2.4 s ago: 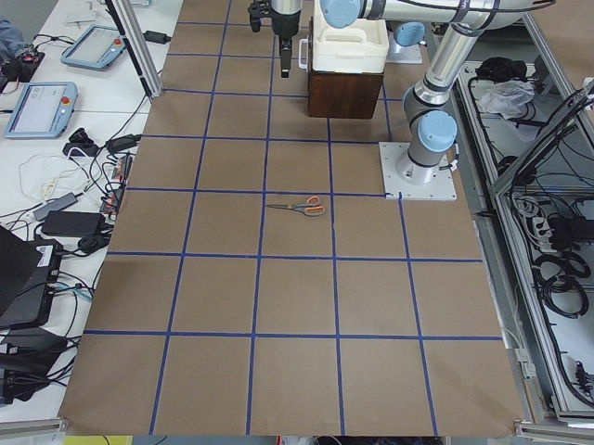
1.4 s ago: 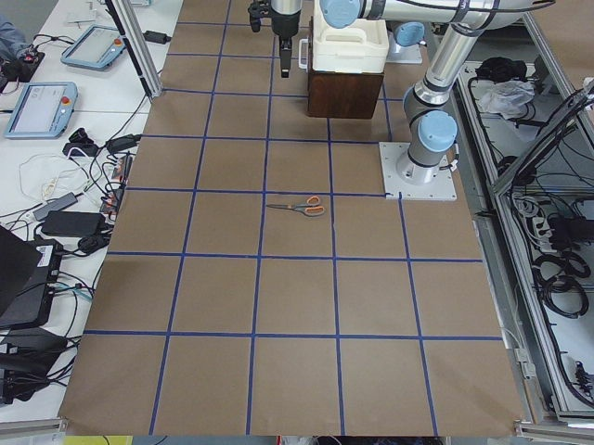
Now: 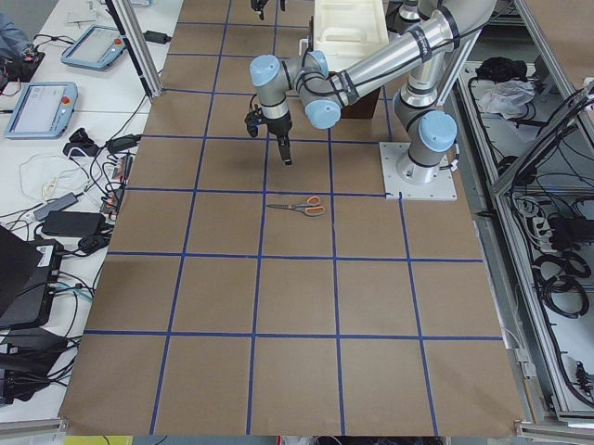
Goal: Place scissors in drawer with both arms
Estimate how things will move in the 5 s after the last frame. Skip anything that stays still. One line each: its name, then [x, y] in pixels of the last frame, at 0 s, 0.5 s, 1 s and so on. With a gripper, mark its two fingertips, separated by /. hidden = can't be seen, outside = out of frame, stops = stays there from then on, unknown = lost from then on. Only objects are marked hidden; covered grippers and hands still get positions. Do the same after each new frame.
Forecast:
robot's left gripper: [289, 166]/[287, 149] [287, 191]/[286, 171] [285, 211]/[285, 191] [291, 214]/[291, 194] [300, 215]/[300, 196] [302, 217]/[302, 199] [300, 217]/[299, 199] [298, 216]/[298, 199] [296, 212]/[296, 197] [297, 210]/[297, 202] [293, 209]/[294, 202]
robot's right gripper: [264, 23]/[284, 14] [270, 43]/[291, 36] [272, 53]/[293, 46] [274, 58]/[295, 51] [278, 59]/[298, 51] [278, 60]/[298, 53] [278, 60]/[298, 53] [279, 59]/[299, 52] [282, 60]/[302, 53] stops

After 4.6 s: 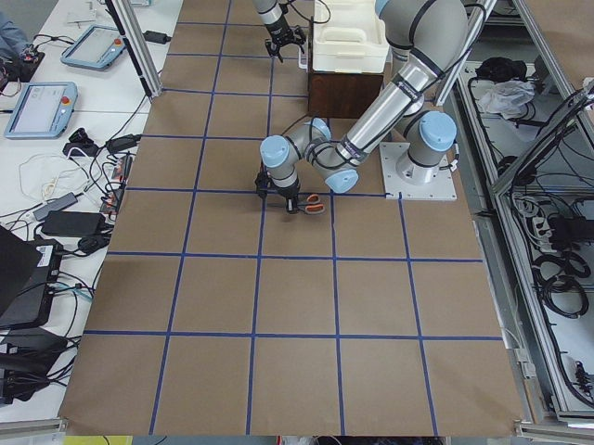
orange-handled scissors: [299, 205] [295, 203] [291, 187] [295, 128] [296, 91] [298, 72] [300, 67] stops
wooden drawer with white handle: [330, 60] [330, 60] [330, 60] [330, 60] [328, 60] [323, 60] [317, 60] [312, 60] [308, 60] [305, 60] [301, 60]
robot's left gripper: [297, 210]/[297, 202] [291, 208]/[292, 201] [286, 189]/[286, 182] [289, 137]/[290, 130] [291, 95]/[291, 89] [294, 75]/[294, 69] stops
robot's right gripper: [284, 61]/[304, 53] [286, 63]/[305, 54] [285, 64]/[304, 56] [286, 66]/[305, 58] [281, 68]/[301, 60] [276, 69]/[295, 61] [270, 71]/[289, 63] [264, 71]/[284, 64] [261, 69]/[281, 61] [257, 66]/[277, 59] [254, 67]/[274, 60]

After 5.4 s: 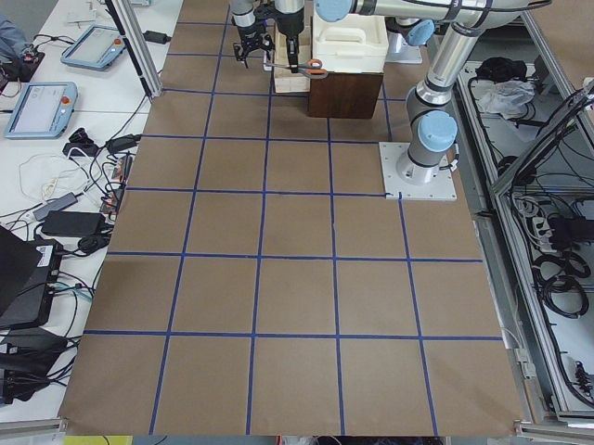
orange-handled scissors: [301, 68] [301, 68] [301, 68] [301, 68] [300, 71] [300, 73] [296, 66] [291, 59] stops
robot's left gripper: [295, 73]/[295, 68] [295, 73]/[295, 68] [295, 73]/[295, 67] [295, 73]/[295, 68] [294, 73]/[297, 68] [292, 74]/[298, 69] [289, 75]/[297, 72] [285, 63]/[293, 62] [283, 47]/[291, 47] [285, 46]/[292, 46] [288, 48]/[295, 48]
robot's right gripper: [249, 67]/[269, 60] [246, 65]/[266, 58] [242, 65]/[262, 58] [241, 66]/[261, 59] [242, 61]/[262, 54] [246, 41]/[265, 32] [249, 12]/outside outside outside stops

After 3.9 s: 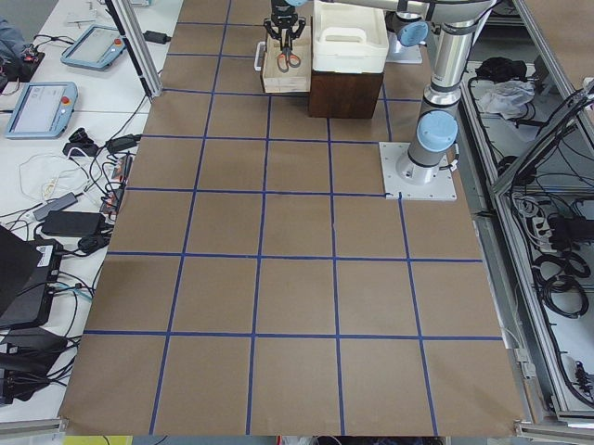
orange-handled scissors: [288, 54] [290, 54] [292, 55] [294, 56] [295, 58] [295, 60] stops
robot's left gripper: [283, 49]/[291, 49] [284, 46]/[291, 46] [287, 48]/[294, 48] [291, 52]/[298, 52] [292, 54]/[299, 54] [284, 51]/[306, 49] [280, 41]/[302, 41] [271, 29]/[295, 29] [264, 26]/[286, 21] [270, 40]/[278, 27] [280, 55]/[280, 38]

